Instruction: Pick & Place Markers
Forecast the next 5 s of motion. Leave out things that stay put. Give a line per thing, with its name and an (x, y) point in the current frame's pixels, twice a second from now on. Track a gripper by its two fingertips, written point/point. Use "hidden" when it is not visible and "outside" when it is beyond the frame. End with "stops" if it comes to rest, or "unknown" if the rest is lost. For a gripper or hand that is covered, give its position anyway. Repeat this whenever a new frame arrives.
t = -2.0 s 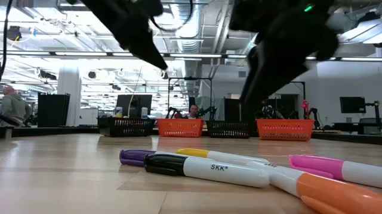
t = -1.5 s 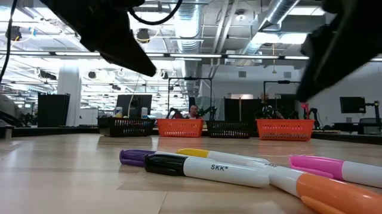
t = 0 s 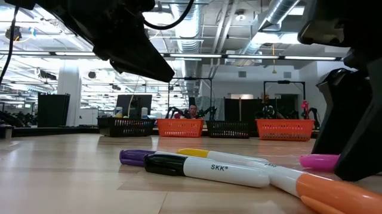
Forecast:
pink-capped marker: (349, 164) (334, 159) (275, 108) (239, 63) (238, 51) (234, 48) (228, 48) (219, 46) (210, 40) (207, 33) (205, 31)
robot's left gripper: (171, 78)/(173, 75) (175, 82)/(173, 79) (184, 85)/(181, 82) (202, 59)/(198, 55) (204, 65)/(201, 61) (224, 68)/(223, 60) (228, 58)/(226, 48) (230, 52)/(226, 39) (231, 47)/(229, 34) (234, 37)/(233, 23) (234, 38)/(233, 25)
robot's right gripper: (346, 192)/(323, 172) (305, 174)/(304, 173) (256, 109)/(256, 109) (220, 59)/(221, 60) (218, 48)/(219, 49) (215, 48)/(215, 49) (209, 45)/(209, 46) (203, 43)/(204, 44) (193, 31)/(194, 32) (193, 30)/(194, 31) (190, 25)/(191, 26)

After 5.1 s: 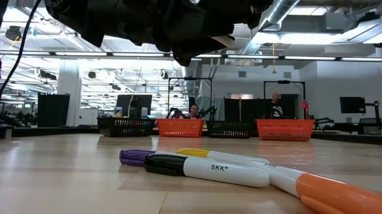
pink-capped marker: (205, 30) (210, 53) (215, 91) (218, 152) (220, 152) (220, 152) (220, 150) (212, 130) (199, 98) (184, 68) (179, 85)
robot's left gripper: (233, 40)/(232, 29) (232, 39)/(232, 34) (232, 37)/(232, 34) (222, 60)/(222, 60) (205, 87)/(200, 86) (225, 111)/(218, 113) (215, 148)/(206, 152) (213, 150)/(206, 154) (212, 144)/(211, 145) (191, 67)/(190, 67) (176, 84)/(176, 84)
robot's right gripper: (189, 25)/(190, 26) (189, 24)/(190, 25) (211, 9)/(212, 14) (235, 7)/(235, 12) (260, 31)/(258, 33) (267, 32)/(264, 34) (272, 34)/(269, 35) (272, 34)/(269, 35) (250, 23)/(249, 23) outside (218, 36)/(219, 35)

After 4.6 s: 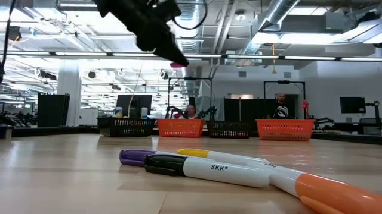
pink-capped marker: (180, 64) (178, 91) (184, 102) hidden hidden hidden hidden hidden hidden hidden hidden
yellow-capped marker: (222, 158) (222, 158) (222, 158) (222, 158) (222, 158) (222, 158) (222, 157) (222, 156) (218, 153) (214, 107) (218, 74)
robot's left gripper: (187, 65)/(186, 66) (177, 88)/(177, 88) (182, 102)/(182, 103) (180, 100)/(181, 101) (171, 71)/(172, 69) (131, 35)/(127, 23) (117, 48)/(111, 32) (120, 44)/(114, 28) (121, 49)/(115, 35) (139, 83)/(138, 79) (147, 116)/(145, 115)
robot's right gripper: outside (213, 46)/(214, 45) (210, 68)/(211, 68) (208, 65)/(209, 65) (211, 27)/(210, 31) (191, 91)/(194, 95) (194, 114)/(202, 119) (209, 161)/(215, 154) (209, 163)/(209, 162) (202, 108)/(202, 108) (224, 69)/(224, 69)

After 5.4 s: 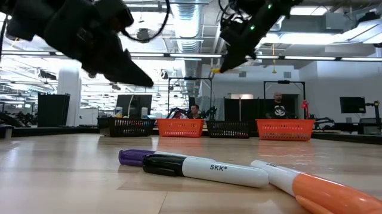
yellow-capped marker: (226, 71) (200, 86) hidden hidden hidden hidden hidden hidden hidden hidden hidden
purple-capped marker: (167, 160) (167, 160) (167, 160) (167, 160) (167, 160) (167, 160) (167, 160) (167, 160) (167, 160) (167, 160) (176, 155)
robot's left gripper: (153, 86)/(151, 83) (147, 93)/(146, 92) (148, 99)/(147, 99) (149, 98)/(147, 98) (146, 93)/(144, 90) (150, 83)/(148, 79) (146, 111)/(144, 108) (143, 99)/(135, 94) (145, 123)/(130, 121) (152, 150)/(133, 156) (150, 167)/(137, 172)
robot's right gripper: (222, 73)/(222, 73) (190, 84)/(191, 84) (180, 111)/(181, 111) (178, 101)/(182, 103) (179, 79)/(183, 80) (194, 44)/(196, 53) (208, 70)/(211, 76) (196, 101)/(196, 106) (227, 98)/(221, 103) (232, 90)/(225, 98) (226, 93)/(221, 99)

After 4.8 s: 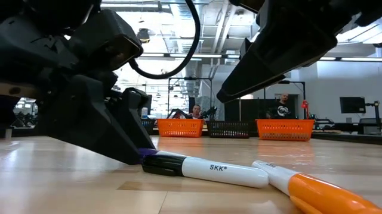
purple-capped marker: (168, 160) (192, 145) (183, 141) (174, 138) (167, 135) stops
robot's left gripper: (152, 156)/(137, 161) (158, 159)/(156, 160) (163, 132)/(162, 132) (164, 80)/(164, 80) (162, 94)/(162, 94) (164, 112)/(164, 113) (142, 96)/(142, 96) (125, 98)/(124, 97) (127, 95)/(126, 93) (123, 100)/(122, 98) (130, 103)/(129, 102)
robot's right gripper: (227, 92)/(222, 99) (228, 97)/(223, 101) (214, 44)/(213, 51) (209, 12)/(210, 19) (197, 40)/(200, 44) (196, 77)/(199, 78) (184, 103)/(186, 103) (176, 115)/(177, 115) (178, 121)/(179, 120) (176, 113)/(177, 113) (182, 115)/(181, 115)

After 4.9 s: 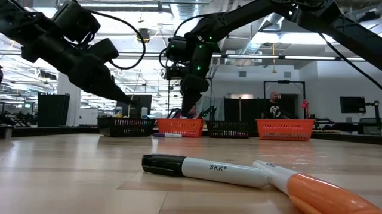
robot's left gripper: (130, 102)/(129, 102) (130, 101)/(129, 99) (131, 99)/(131, 98) (132, 98)/(132, 97) (132, 98)/(132, 97) (132, 98)/(132, 96) (133, 96)/(133, 94) stops
robot's right gripper: (184, 116)/(183, 116) (181, 113)/(179, 112) (176, 109)/(173, 108) (169, 118)/(167, 117) (138, 83)/(142, 84) (165, 114)/(169, 115) (165, 123)/(170, 123) (166, 128)/(171, 127) (165, 128)/(169, 127) (161, 128)/(167, 127) (160, 128)/(168, 127)

